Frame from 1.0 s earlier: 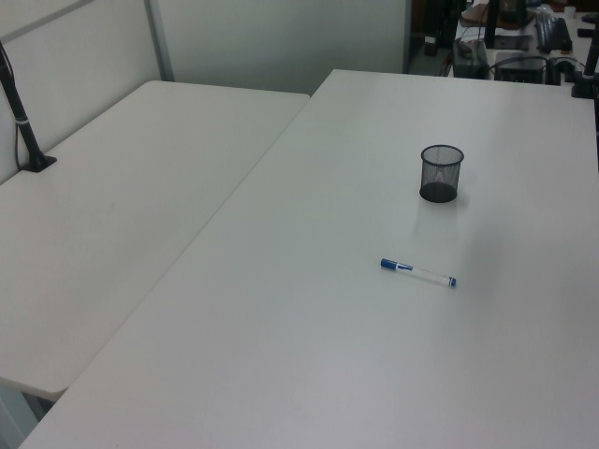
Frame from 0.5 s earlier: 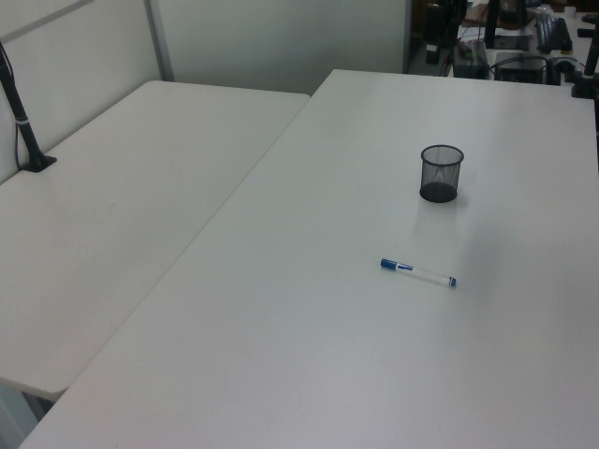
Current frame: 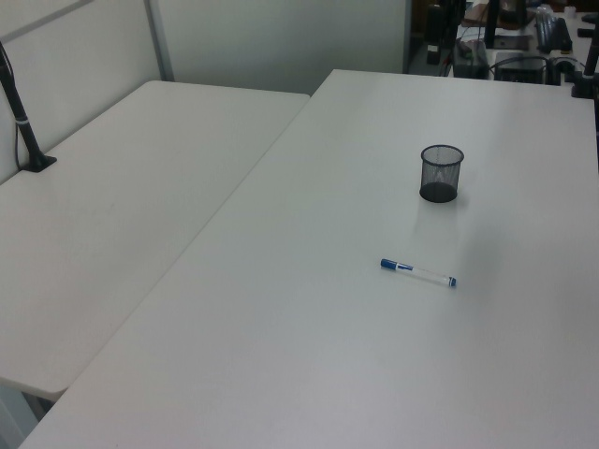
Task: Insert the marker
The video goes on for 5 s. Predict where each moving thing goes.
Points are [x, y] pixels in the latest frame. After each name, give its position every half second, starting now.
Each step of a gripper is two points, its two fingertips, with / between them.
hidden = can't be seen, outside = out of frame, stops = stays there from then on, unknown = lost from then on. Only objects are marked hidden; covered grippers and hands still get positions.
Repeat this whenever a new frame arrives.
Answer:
blue and white marker: [418, 272] [418, 272] [418, 272] [418, 272] [418, 272] [418, 272] [418, 271] [414, 259] [411, 188] [411, 124] [414, 123]
gripper: [448, 48]/[433, 64] [451, 76]/[452, 95] [440, 148]/[435, 171] [408, 215]/[396, 235] [398, 249]/[386, 268] [398, 253]/[387, 273] [391, 263]/[385, 273] [385, 257]/[382, 262] [380, 179]/[376, 184] [386, 108]/[383, 111] [392, 101]/[388, 105]

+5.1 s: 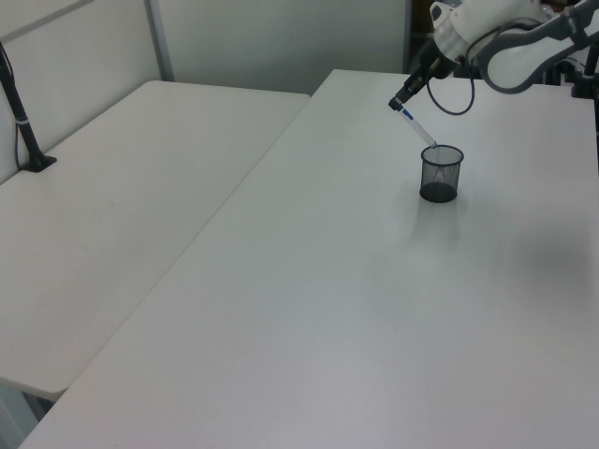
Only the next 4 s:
blue and white marker: [416, 125] [429, 119] [427, 123] [426, 134] [440, 171] stops
gripper: [396, 103]/[393, 107] [410, 97]/[407, 101] [409, 100]/[406, 104] [406, 107]/[402, 112] [407, 107]/[401, 113] [425, 86]/[412, 96] [470, 35]/[448, 44] [469, 34]/[446, 43] [452, 40]/[432, 50]

